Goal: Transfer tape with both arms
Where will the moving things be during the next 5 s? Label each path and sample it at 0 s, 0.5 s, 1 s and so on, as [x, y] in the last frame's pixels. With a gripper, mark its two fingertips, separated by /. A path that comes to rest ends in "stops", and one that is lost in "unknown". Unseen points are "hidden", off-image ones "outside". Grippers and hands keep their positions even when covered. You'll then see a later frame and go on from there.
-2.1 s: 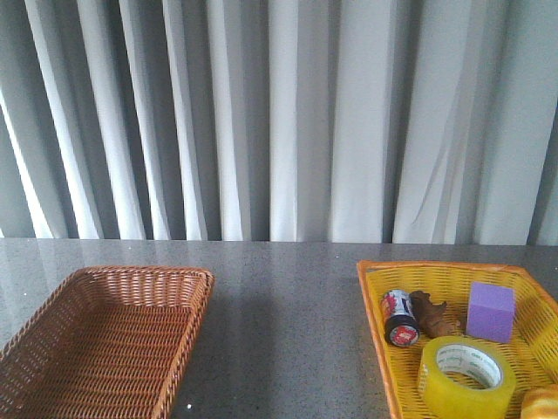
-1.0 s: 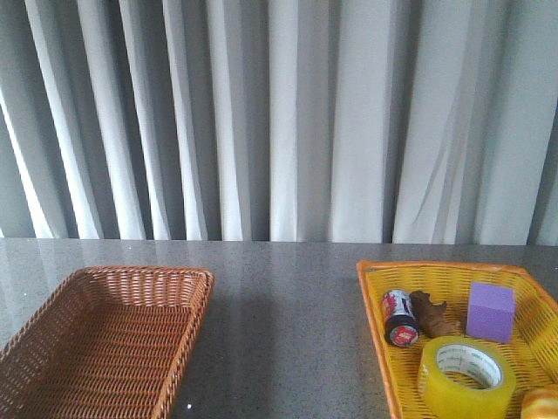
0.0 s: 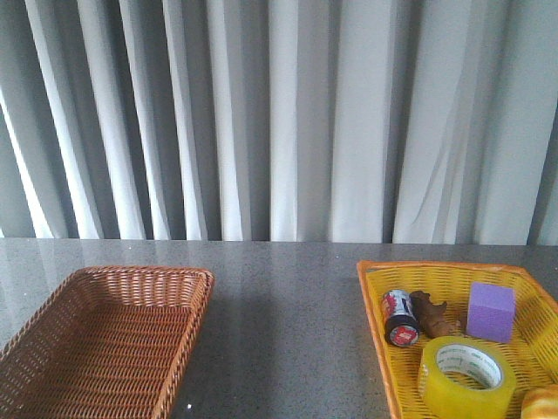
yellow tape roll: [466, 380] [466, 380] [466, 380] [467, 380] [468, 379] [464, 349] [342, 263] [286, 314] [276, 354] [303, 347] [303, 347]
robot's right gripper: outside outside [484, 298]/[535, 285] [477, 354]/[521, 340] [491, 370]/[516, 362] [492, 324]/[506, 320] [374, 216]/[385, 214] [282, 315]/[291, 312] [295, 328]/[306, 323] [305, 221]/[317, 216] [472, 274]/[472, 274]

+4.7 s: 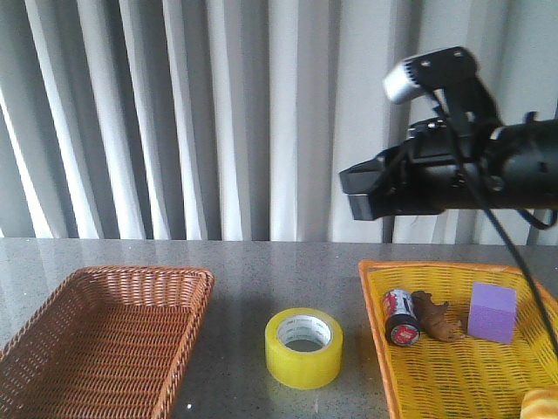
yellow tape roll: [303, 347] [303, 347] [303, 347] [303, 347] [303, 347] [303, 347] [303, 347] [303, 347] [303, 350] [301, 355] [303, 326]
robot's left gripper: outside outside outside outside [113, 247]/[133, 250] [226, 209]/[247, 222] [263, 280]/[283, 296] [270, 310]/[289, 325] [274, 324]/[293, 338] [281, 327]/[289, 332] [289, 315]/[297, 319]
robot's right gripper: [349, 180]/[354, 177] [534, 381]/[534, 381] outside outside stops

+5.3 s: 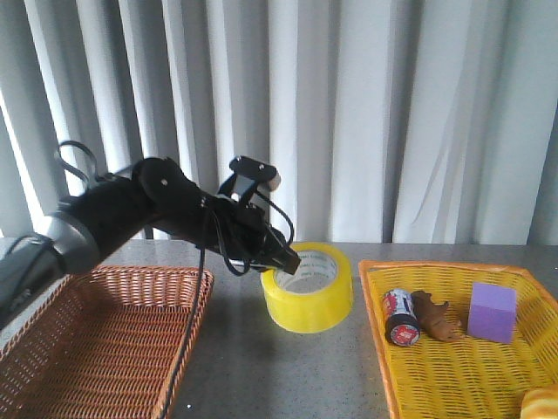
yellow tape roll: [307, 287] [193, 319] [80, 350] [92, 374] [100, 381] stops
robot's left gripper: [284, 255]/[293, 260] [123, 225]/[132, 229] [57, 318]/[67, 321] [68, 347]/[79, 349] [77, 344]/[94, 347] [58, 301]/[78, 304] outside outside outside outside outside

